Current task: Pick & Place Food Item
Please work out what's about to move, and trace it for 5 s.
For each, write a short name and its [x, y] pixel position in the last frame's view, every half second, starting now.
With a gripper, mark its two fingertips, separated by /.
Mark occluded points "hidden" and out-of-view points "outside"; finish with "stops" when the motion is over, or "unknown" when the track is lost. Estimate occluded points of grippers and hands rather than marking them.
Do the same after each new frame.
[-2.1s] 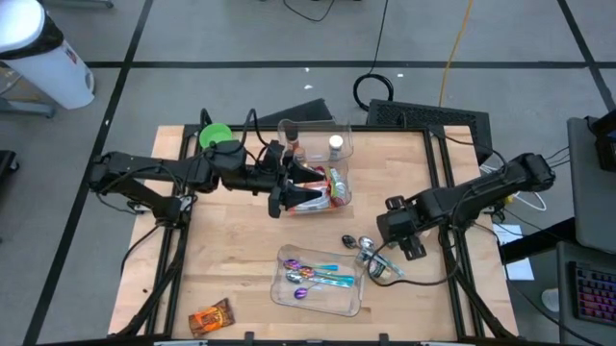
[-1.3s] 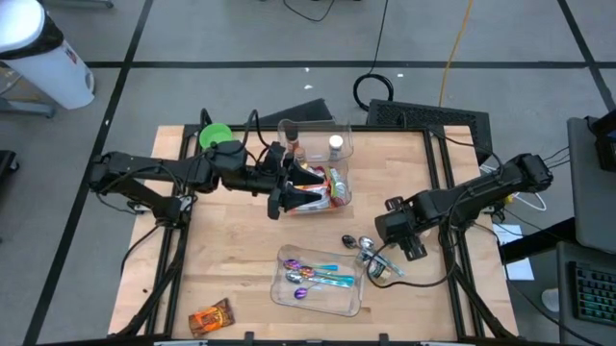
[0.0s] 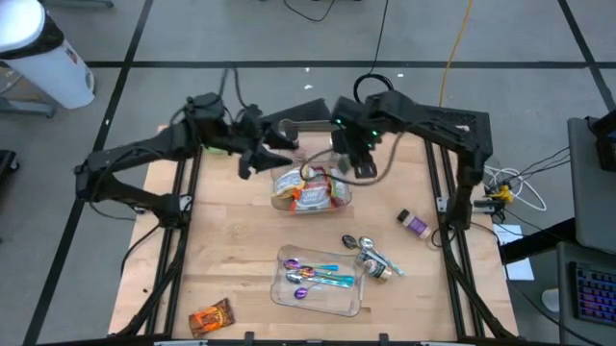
green-capped spice bottle: [345, 162] [323, 122] [301, 82] [314, 111] [326, 125] [337, 133] [341, 135] [343, 136] [343, 136] hidden hidden
robot's left gripper: [298, 148]/[292, 162] [276, 134]/[272, 149] [274, 131]/[270, 147] [271, 120]/[267, 135] [270, 124]/[268, 138] [270, 127]/[268, 141] [270, 128]/[268, 143] [270, 129]/[268, 144] [270, 129]/[268, 144] [248, 142]/[247, 157] [229, 175]/[227, 188]
robot's right gripper: [352, 165]/[351, 152] [337, 125]/[340, 113] [310, 84]/[315, 76] [320, 114]/[324, 105] [329, 129]/[333, 120] [341, 138]/[345, 130] [344, 140]/[348, 132] [344, 142]/[349, 131] [341, 128]/[347, 115] [334, 128]/[341, 116] [316, 174]/[320, 158]

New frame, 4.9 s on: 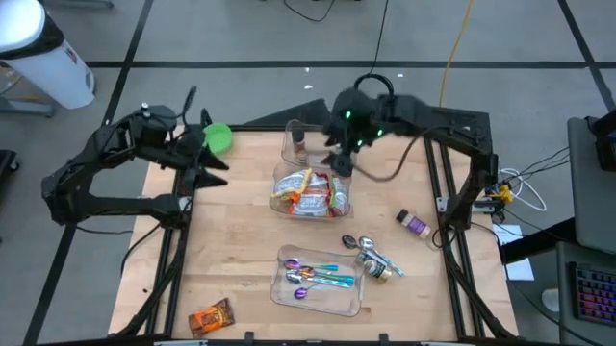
black spoon: [362, 250] [362, 250] [362, 250] [362, 250] [362, 250] [362, 248] [365, 243] stops
robot's left gripper: [230, 169]/[228, 183] [239, 184]/[239, 198] [272, 192]/[269, 208] [294, 189]/[293, 203] [316, 188]/[319, 197] [323, 197]/[327, 206] [323, 198]/[327, 208] [322, 195]/[326, 207] [323, 187]/[326, 200] stops
robot's right gripper: [322, 164]/[326, 148] [339, 198]/[341, 182] [375, 214]/[382, 201] [379, 232]/[383, 217] [373, 243]/[377, 228] [367, 252]/[372, 238] [371, 245]/[373, 237] [367, 228]/[367, 228] [374, 237]/[375, 229] stops

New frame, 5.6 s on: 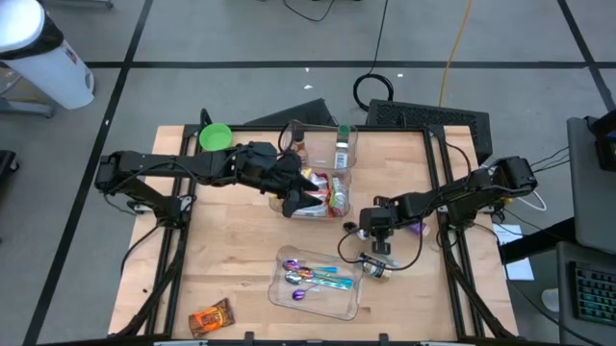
black spoon: [364, 235] [366, 225] [368, 214] [369, 222] [369, 234] [369, 244] [368, 244] [368, 244] [367, 243] [366, 236] [362, 203]
robot's right gripper: [371, 230]/[371, 229] [373, 220]/[373, 220] [374, 210]/[374, 210] [363, 195]/[363, 195] [365, 216]/[365, 216] [368, 238]/[368, 227] [368, 243]/[366, 231] [366, 240]/[364, 230] [370, 238]/[369, 232] [367, 231]/[367, 231] [363, 213]/[363, 213]

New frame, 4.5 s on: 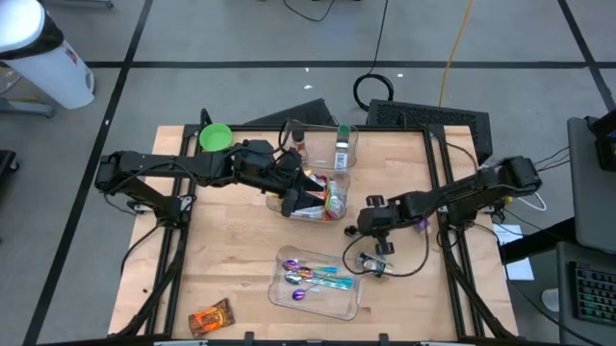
black spoon: [366, 236] [362, 203] [356, 172] [348, 157] [346, 158] [346, 158] [346, 158] [343, 163] [332, 182] [320, 200] [324, 195]
robot's left gripper: [324, 190]/[325, 202] [325, 184]/[327, 197] [336, 170]/[338, 182] [347, 176]/[351, 188] [346, 171]/[349, 178] [348, 174]/[348, 176] [348, 175]/[348, 176] [347, 175]/[347, 175] [314, 189]/[314, 189] [310, 239]/[310, 239] [323, 206]/[323, 206]
robot's right gripper: [367, 231]/[367, 231] [363, 213]/[363, 213] [354, 167]/[354, 167] [343, 162]/[343, 162] [343, 163]/[343, 163] [343, 163]/[343, 163] [343, 164]/[343, 163] [347, 165]/[347, 158] [372, 164]/[371, 154] [368, 175]/[367, 166] [351, 215]/[345, 204]

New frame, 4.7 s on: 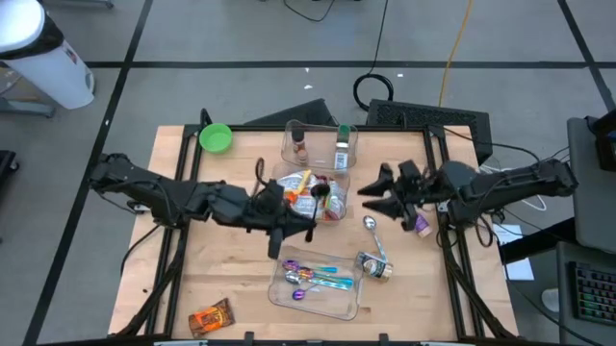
black spoon: [316, 208] [329, 186] [336, 184] [341, 182] [346, 185] [353, 195] [339, 238] [323, 256] [307, 273] [306, 279] [303, 280]
robot's left gripper: [317, 225]/[317, 225] [332, 205]/[332, 205] [344, 203]/[344, 203] [344, 196]/[344, 197] [345, 193]/[345, 197] [330, 177]/[328, 185] [297, 147]/[296, 156] [297, 147]/[298, 155] [297, 150]/[299, 157] [296, 148]/[298, 156] [301, 153]/[304, 161]
robot's right gripper: [362, 202]/[358, 192] [344, 216]/[338, 205] [340, 218]/[335, 208] [336, 213]/[335, 213] [340, 209]/[340, 209] [355, 217]/[355, 217] [350, 256]/[350, 256] [330, 275]/[330, 275] [334, 281]/[334, 281] [338, 288]/[338, 288] [335, 287]/[335, 287]

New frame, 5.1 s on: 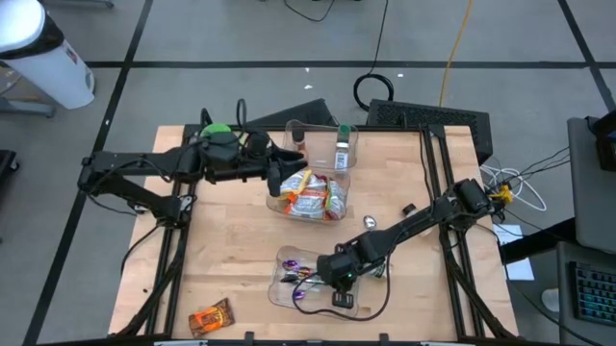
black spoon: [302, 280] [301, 289] [300, 294] stops
robot's right gripper: [334, 288]/[334, 288] [329, 289]/[330, 282] [324, 261]/[323, 252] [354, 229]/[352, 220] [369, 219]/[365, 213] [360, 234]/[356, 225] [383, 224]/[383, 217] [401, 212]/[406, 205] [400, 224]/[411, 215] [397, 215]/[409, 206] [403, 214]/[415, 205]

